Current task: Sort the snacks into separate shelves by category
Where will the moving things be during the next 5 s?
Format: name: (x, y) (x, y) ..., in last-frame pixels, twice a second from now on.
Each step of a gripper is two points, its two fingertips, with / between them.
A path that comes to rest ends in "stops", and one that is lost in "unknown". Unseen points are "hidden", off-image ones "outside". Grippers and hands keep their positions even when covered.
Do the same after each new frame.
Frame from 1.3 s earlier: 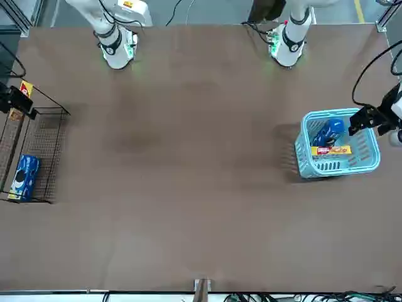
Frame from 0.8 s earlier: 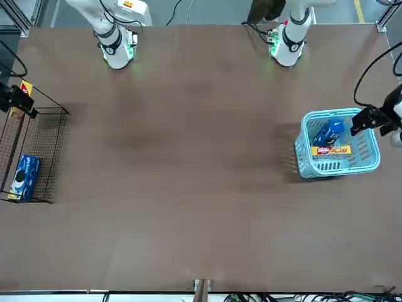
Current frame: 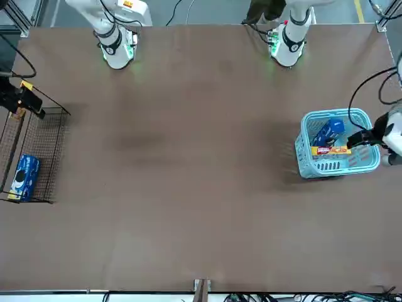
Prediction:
blue cookie box: (329, 134) (329, 134) (329, 134) (329, 134) (329, 134) (329, 134) (329, 134) (329, 134) (332, 134) (344, 129) (337, 122)
left gripper: (43, 118)/(16, 114) (45, 119)/(18, 116) (47, 121)/(20, 118) (49, 122)/(22, 120) (51, 122)/(23, 119) (51, 122)/(24, 119) (51, 121)/(24, 117) (51, 120)/(24, 116) (51, 122)/(23, 119) (53, 123)/(26, 120) (55, 124)/(27, 122)
right gripper: (348, 148)/(349, 138) (343, 142)/(345, 132) (338, 136)/(340, 126) (333, 130)/(335, 120) (332, 130)/(335, 120) (331, 130)/(334, 119) (330, 130)/(332, 119) (329, 131)/(331, 121) (332, 130)/(335, 121) (347, 124)/(349, 115) (342, 117)/(343, 105)

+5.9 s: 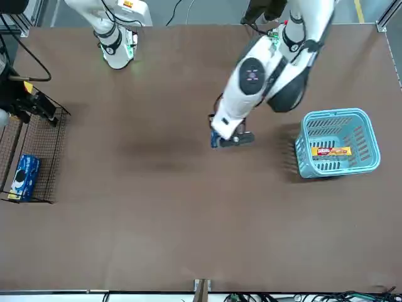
blue cookie box: (219, 133) (196, 131) (192, 144) stops
left gripper: (55, 125)/(28, 123) (56, 126)/(28, 123) (57, 126)/(29, 123) (57, 126)/(29, 123) (57, 126)/(29, 123) (61, 126)/(33, 124) (79, 128)/(52, 126) (111, 130)/(85, 126) (147, 130)/(122, 128) (178, 136)/(156, 135) (193, 137)/(174, 138)
right gripper: (214, 130)/(214, 118) (193, 127)/(206, 121) (188, 137)/(202, 133) (187, 139)/(202, 136) (187, 139)/(205, 135) (209, 140)/(221, 132) (274, 152)/(275, 140) (344, 161)/(345, 144) (368, 158)/(369, 132) (354, 160)/(353, 133) (342, 158)/(340, 133)

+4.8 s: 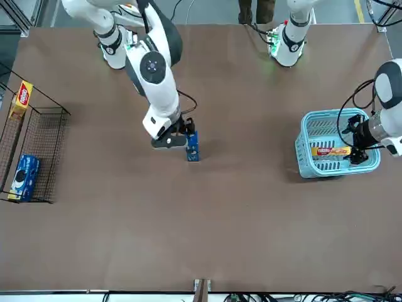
blue cookie box: (192, 146) (192, 146) (192, 146) (192, 146) (192, 146) (192, 146) (192, 146) (192, 146) (192, 146) (190, 147) (183, 147)
yellow wafer box: (331, 152) (331, 152) (331, 152) (331, 152) (331, 152) (331, 152) (331, 151) (334, 150) (338, 150) (345, 133) (361, 137)
left gripper: (191, 137)/(171, 137) (196, 138)/(177, 138) (201, 138)/(182, 140) (203, 138)/(184, 140) (203, 138)/(184, 139) (203, 137)/(185, 138) (201, 139)/(184, 140) (200, 140)/(185, 141) (199, 140)/(185, 142) (198, 142)/(184, 143) (191, 142)/(177, 144)
right gripper: (344, 158)/(342, 132) (338, 157)/(336, 133) (332, 157)/(330, 135) (328, 157)/(326, 137) (325, 158)/(323, 140) (323, 157)/(322, 144) (323, 156)/(323, 145) (328, 155)/(328, 144) (334, 154)/(334, 142) (341, 138)/(342, 127) (355, 142)/(356, 130)

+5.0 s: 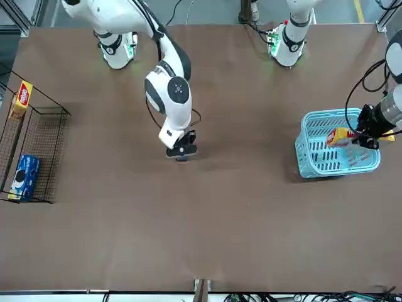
blue cookie box: (183, 147) (147, 147) (112, 148) (77, 148) (72, 149) (68, 144) (58, 143) (54, 144) (51, 142) (52, 140) (49, 138)
yellow wafer box: (361, 137) (343, 142) (325, 147) (308, 152) (286, 160) (281, 165) (277, 165) (273, 166) (269, 168) (257, 167) (244, 165)
left gripper: (191, 142)/(177, 144) (152, 147)/(144, 143) (114, 152)/(111, 143) (75, 157)/(78, 142) (72, 157)/(74, 142) (68, 154)/(71, 138) (62, 152)/(64, 137) (59, 153)/(61, 137) (55, 152)/(58, 136) (55, 149)/(58, 133) (51, 147)/(54, 131)
right gripper: (355, 142)/(356, 130) (338, 147)/(338, 135) (321, 152)/(321, 140) (303, 157)/(304, 145) (283, 166)/(283, 154) (279, 170)/(278, 158) (275, 171)/(274, 159) (271, 172)/(270, 160) (268, 174)/(267, 162) (257, 173)/(255, 161) (244, 172)/(242, 159)

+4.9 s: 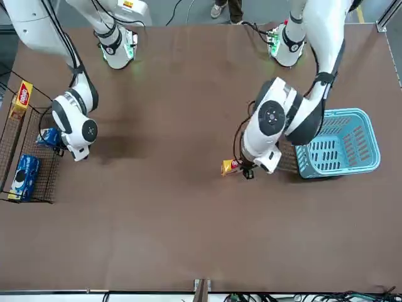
blue cookie box: (51, 138) (41, 141) (42, 144) stops
yellow wafer box: (246, 165) (237, 166) (225, 163) (209, 157) (193, 151) (185, 151) (182, 154) (178, 158) stops
left gripper: (53, 147)/(55, 131) (45, 150)/(47, 133) (46, 154)/(49, 131) (62, 157)/(63, 136) (78, 159)/(77, 140) (84, 163)/(79, 148) (82, 168)/(71, 157) (80, 173)/(64, 166) (82, 182)/(64, 176) (106, 188)/(87, 180) (132, 188)/(113, 175)
right gripper: (246, 172)/(243, 159) (239, 173)/(236, 160) (228, 171)/(224, 158) (210, 163)/(207, 151) (193, 155)/(191, 143) (184, 154)/(182, 143) (180, 157)/(179, 146) (177, 161)/(176, 150) (179, 166)/(178, 150) (221, 186)/(222, 168) (277, 191)/(279, 172)

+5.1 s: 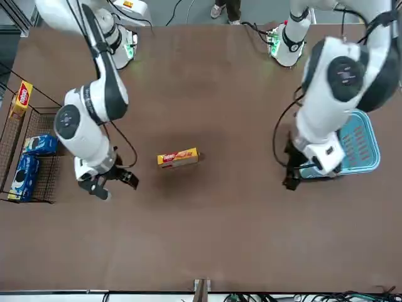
yellow wafer box: (178, 159) (178, 159) (178, 159) (178, 159) (178, 159) (178, 159) (177, 160) (177, 162) (176, 164) (143, 159) (109, 154)
left gripper: (136, 187)/(117, 173) (172, 173)/(157, 157) (182, 171)/(171, 153) (191, 165)/(183, 149) (189, 172)/(183, 154) (188, 177)/(182, 157) (188, 174)/(182, 157) (188, 172)/(183, 157) (188, 169)/(183, 157) (151, 165)/(145, 154) (113, 162)/(107, 150)
right gripper: (289, 189)/(291, 170) (315, 148)/(317, 136) (330, 120)/(333, 106) (338, 119)/(339, 104) (336, 119)/(337, 103) (334, 118)/(335, 102) (335, 120)/(336, 104) (336, 122)/(336, 106) stops

